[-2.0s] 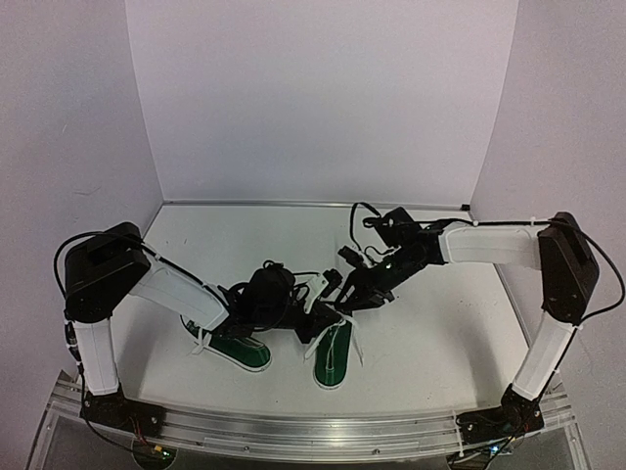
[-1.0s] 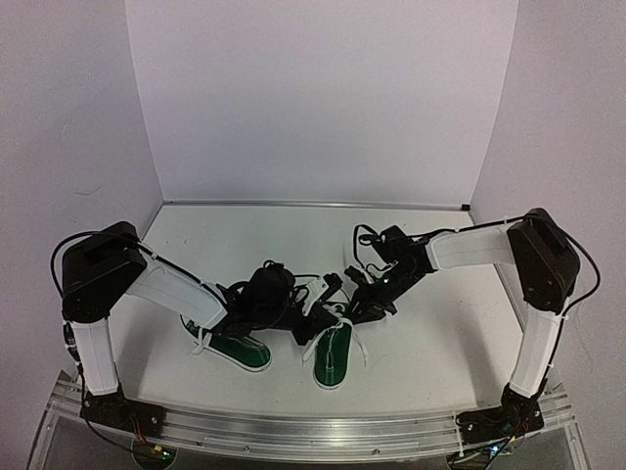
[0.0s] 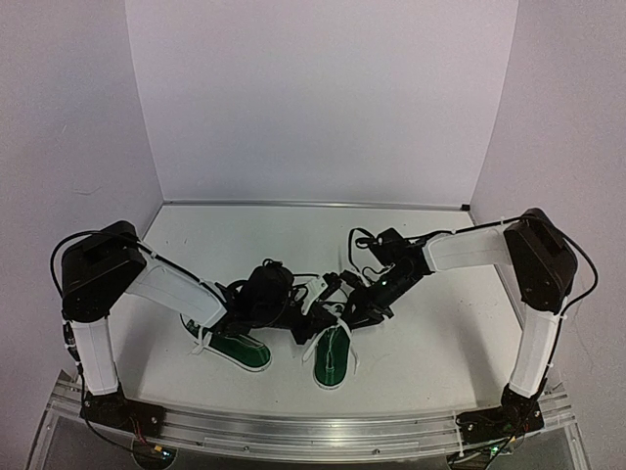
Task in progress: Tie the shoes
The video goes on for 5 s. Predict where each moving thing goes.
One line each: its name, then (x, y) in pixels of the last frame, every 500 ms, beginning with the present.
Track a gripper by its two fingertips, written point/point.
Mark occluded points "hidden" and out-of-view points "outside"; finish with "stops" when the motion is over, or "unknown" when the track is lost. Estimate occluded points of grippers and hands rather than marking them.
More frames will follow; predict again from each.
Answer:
right gripper: (342, 319)/(349, 328) (341, 318)/(348, 326) (339, 316)/(345, 323) (331, 314)/(335, 318) (347, 295)/(352, 301) (343, 315)/(349, 322) (334, 323)/(338, 328) (331, 325)/(335, 329) (332, 323)/(336, 327) stops

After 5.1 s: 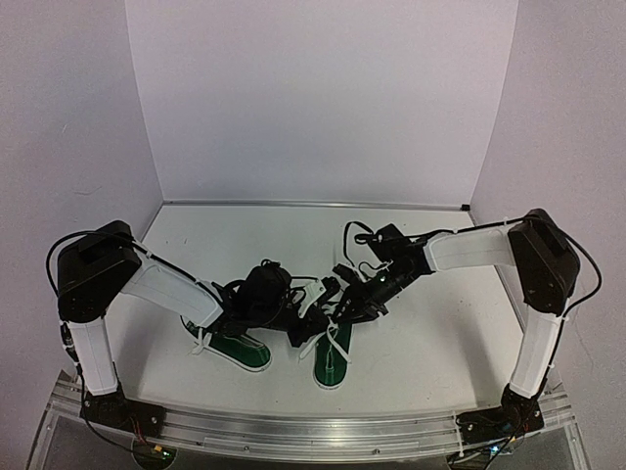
left gripper: (335, 322)/(334, 325) (335, 323)/(334, 326) (327, 324)/(329, 333) (307, 304)/(313, 323) (310, 305)/(316, 328) (318, 312)/(319, 325) (309, 315)/(310, 324) (300, 317)/(302, 322) (297, 315)/(300, 320) (296, 312)/(299, 321) (290, 302)/(294, 319)
right gripper: (332, 319)/(335, 323) (335, 320)/(338, 323) (335, 318)/(338, 322) (336, 316)/(339, 320) (337, 316)/(340, 320) (337, 316)/(340, 320) (343, 318)/(346, 322) (351, 321)/(354, 324) (359, 322)/(363, 327) (361, 320)/(368, 326) (360, 320)/(371, 328)

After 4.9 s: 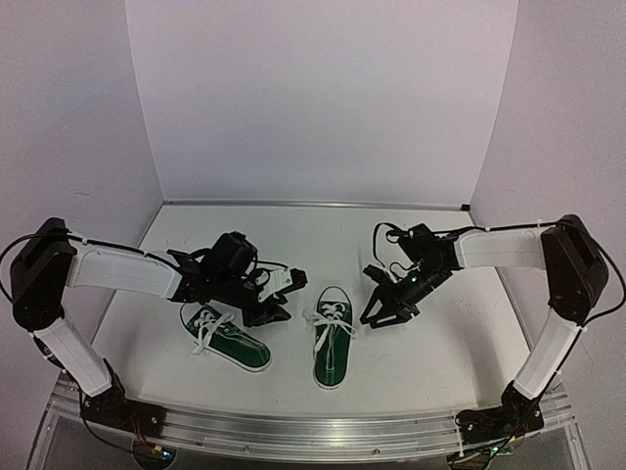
left gripper: (288, 301)/(291, 317) (301, 309)/(304, 324) (315, 317)/(317, 331) (316, 317)/(318, 332) (317, 317)/(319, 331) (316, 320)/(317, 328) (311, 319)/(313, 324) (299, 315)/(300, 319) (286, 315)/(287, 319) (281, 317)/(282, 321) (283, 321)/(284, 324)
right gripper: (360, 320)/(372, 328) (358, 320)/(369, 326) (356, 319)/(366, 324) (347, 323)/(355, 329) (345, 318)/(352, 324) (342, 322)/(350, 328) (343, 323)/(351, 329) (343, 323)/(352, 329) (338, 319)/(346, 325) (337, 321)/(345, 327) (341, 328)/(349, 333)

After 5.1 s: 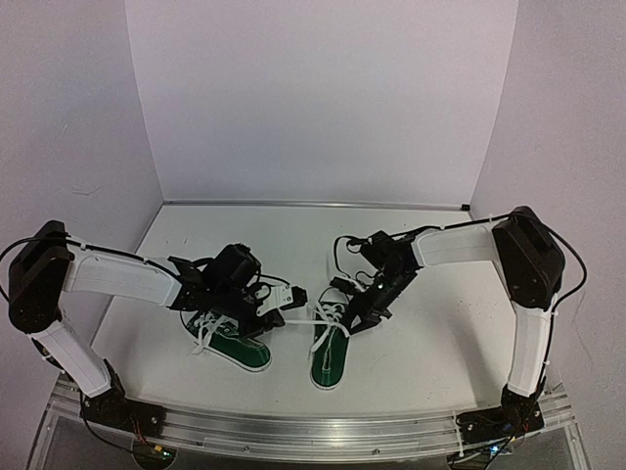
left gripper: (284, 321)/(285, 324) (291, 328)/(292, 333) (311, 334)/(311, 346) (324, 342)/(324, 347) (317, 352)/(318, 356) (309, 313)/(311, 329) (342, 302)/(339, 308) (346, 306)/(343, 310) (334, 297)/(331, 301) (316, 292)/(314, 296) (310, 297)/(308, 302)
right gripper: (341, 329)/(349, 334) (351, 325)/(357, 329) (351, 324)/(357, 327) (351, 323)/(357, 327) (351, 323)/(357, 327) (351, 323)/(357, 327) (349, 319)/(354, 322) (347, 315)/(351, 318) (351, 319)/(356, 322) (360, 329)/(365, 333) (360, 329)/(365, 332)

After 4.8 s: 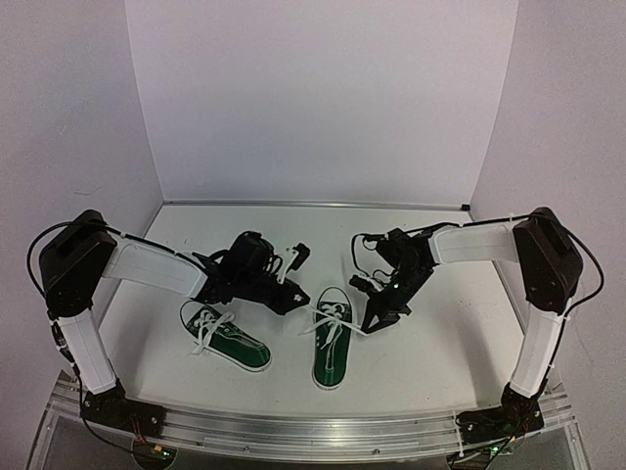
right gripper: (361, 330)/(366, 334) (359, 326)/(364, 330) (354, 321)/(361, 325) (349, 315)/(359, 317) (341, 314)/(352, 316) (342, 321)/(349, 323) (347, 328)/(353, 331) (349, 328)/(353, 332) (335, 317)/(340, 321) (341, 328)/(346, 331) (349, 336)/(353, 339)

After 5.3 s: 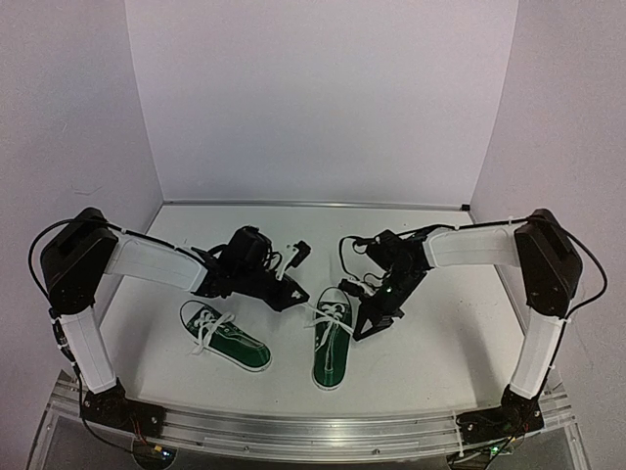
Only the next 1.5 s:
left gripper: (310, 296)/(308, 301) (310, 303)/(307, 307) (286, 282)/(283, 287) (256, 255)/(254, 260)
right gripper: (353, 338)/(357, 341) (350, 336)/(355, 339) (355, 301)/(359, 304) (367, 261)/(369, 266)

